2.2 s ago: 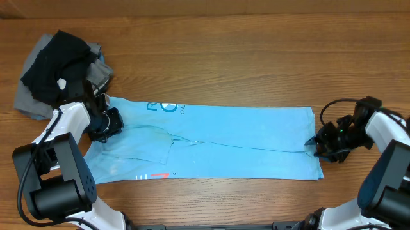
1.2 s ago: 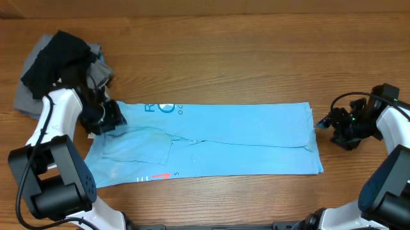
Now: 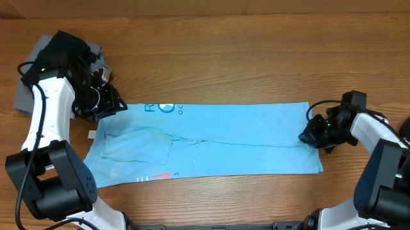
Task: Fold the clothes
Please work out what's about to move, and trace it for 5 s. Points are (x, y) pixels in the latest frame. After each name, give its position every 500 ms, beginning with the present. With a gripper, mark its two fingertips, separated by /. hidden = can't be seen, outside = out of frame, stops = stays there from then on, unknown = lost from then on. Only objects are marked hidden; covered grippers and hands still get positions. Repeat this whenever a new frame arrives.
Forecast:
light blue t-shirt: (201, 141) (201, 129) (229, 127) (229, 125) (217, 118) stops
robot's left gripper: (117, 112)/(127, 108) (122, 115)/(133, 110) (141, 126)/(150, 125) (149, 117)/(150, 117) (136, 102)/(141, 101) (133, 87)/(148, 85) (128, 78)/(145, 77) stops
robot's right gripper: (299, 136)/(301, 138) (297, 104)/(298, 106) (327, 113)/(329, 116) (340, 101)/(342, 106) (335, 103)/(341, 112) (328, 114)/(340, 129) (339, 99)/(354, 111) (326, 115)/(337, 125) (320, 113)/(327, 123) (326, 107)/(333, 115) (322, 108)/(329, 114)

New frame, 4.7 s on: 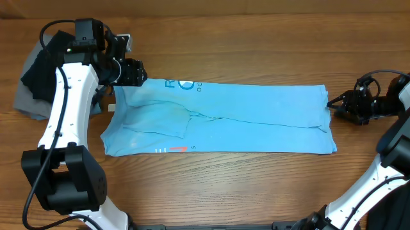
light blue t-shirt: (217, 118) (217, 118) (217, 118) (223, 118) (225, 118) (225, 118) (225, 118) (225, 118) (225, 118) (217, 117) (209, 117)
robot's right gripper: (328, 106)/(335, 113) (313, 109)/(320, 115) (318, 115)/(320, 118) (338, 109)/(338, 109) (335, 111)/(335, 111) (341, 106)/(353, 116) (331, 118)/(340, 126) (322, 120)/(323, 121) (329, 118)/(329, 118) (301, 121)/(301, 121) (276, 116)/(276, 116)

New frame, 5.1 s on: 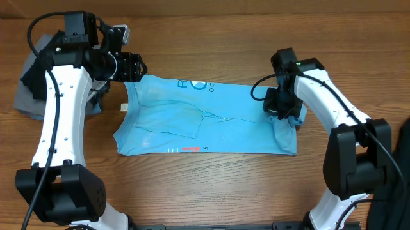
robot's right gripper: (273, 115)/(274, 115) (259, 116)/(268, 118) (297, 108)/(310, 116) (286, 116)/(291, 120) (271, 95)/(274, 97) (276, 106)/(281, 110) (276, 126)/(279, 128) (245, 135)/(246, 136) (273, 105)/(276, 107) (239, 121)/(240, 122) (266, 80)/(278, 83)

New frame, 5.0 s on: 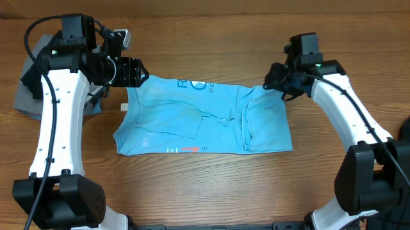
light blue t-shirt: (202, 117) (202, 117) (205, 117) (217, 117) stops
robot's right gripper: (266, 80)/(278, 83) (275, 101)/(283, 104) (283, 114)/(284, 115) (301, 117)/(309, 122) (286, 83)/(293, 87) (274, 84)/(285, 89) (278, 92)/(278, 92) (272, 81)/(272, 82) (259, 80)/(269, 85) (262, 121)/(276, 126) (263, 145)/(263, 145)

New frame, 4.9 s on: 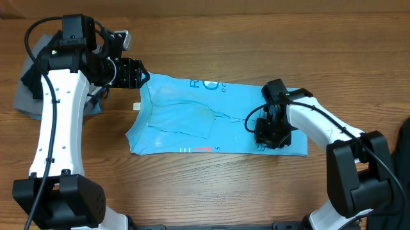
robot's right gripper: (258, 144)/(266, 146) (265, 149)/(265, 149) (279, 94)/(285, 97) (300, 88)/(307, 94) (295, 80)/(297, 82) (301, 93)/(303, 95) (294, 88)/(297, 91) (319, 92)/(330, 104) (306, 112)/(321, 122) (290, 118)/(298, 124) (289, 124)/(290, 124)

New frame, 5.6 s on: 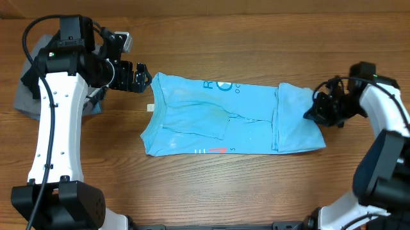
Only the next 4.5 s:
light blue t-shirt: (230, 118) (213, 118) (205, 117) stops
robot's left gripper: (121, 77)/(151, 80) (121, 77)/(151, 80) (122, 77)/(151, 80) (122, 77)/(151, 80) (125, 78)/(151, 80) (128, 77)/(152, 79) (129, 77)/(153, 79) (129, 78)/(153, 80) (124, 82)/(153, 85) (131, 104)/(156, 103)
robot's right gripper: (304, 117)/(304, 117) (258, 115)/(259, 115) (234, 113)/(236, 113) (212, 119)/(223, 120) (244, 106)/(246, 106) (219, 96)/(219, 96) (239, 114)/(239, 114) (235, 139)/(236, 139) (221, 147)/(221, 147) (237, 116)/(238, 116)

